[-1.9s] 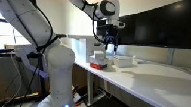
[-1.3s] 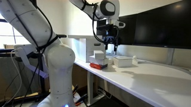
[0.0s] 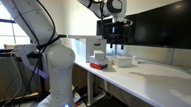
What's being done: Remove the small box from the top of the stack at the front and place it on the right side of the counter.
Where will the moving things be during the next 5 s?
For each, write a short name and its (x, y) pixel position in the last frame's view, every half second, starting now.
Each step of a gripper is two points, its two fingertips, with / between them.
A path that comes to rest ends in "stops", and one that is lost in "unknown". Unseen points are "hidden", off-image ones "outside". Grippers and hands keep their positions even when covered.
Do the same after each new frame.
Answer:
gripper: (122, 50)/(112, 48) (120, 47)/(109, 46) (111, 46)/(102, 45) (105, 49)/(96, 47) (100, 50)/(92, 48) (102, 51)/(94, 51) (105, 50)/(97, 51) (106, 48)/(98, 49) (105, 50)/(96, 50) (102, 50)/(94, 51) (102, 52)/(93, 53)

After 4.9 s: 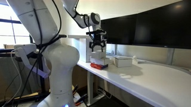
small white box: (98, 55) (98, 55) (98, 55) (99, 55) (99, 55) (100, 55) (100, 54) (106, 53) (121, 49) (138, 45) (158, 38)
gripper: (102, 52)/(93, 53) (102, 52)/(93, 53) (103, 51)/(94, 52) (103, 52)/(94, 53) (105, 52)/(96, 53) (104, 54)/(96, 54) (103, 55)/(95, 55) (106, 53)/(98, 53) (122, 50)/(113, 50) (145, 48)/(131, 49) (165, 40)/(148, 41)

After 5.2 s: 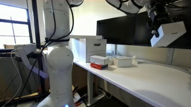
small white box: (168, 34) (186, 27) hidden hidden hidden (190, 50) (188, 50) (185, 45) (187, 46) (190, 48) (190, 55)
gripper: (178, 34)/(160, 36) outside outside outside outside outside outside (183, 40)/outside (186, 40)/outside outside outside

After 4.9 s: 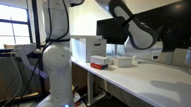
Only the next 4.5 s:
small white box: (190, 52) (190, 71) (189, 88) stops
gripper: outside outside outside outside outside outside (154, 55)/(154, 55) (128, 43)/(128, 43) (110, 42)/(110, 42) (109, 42)/(106, 41)

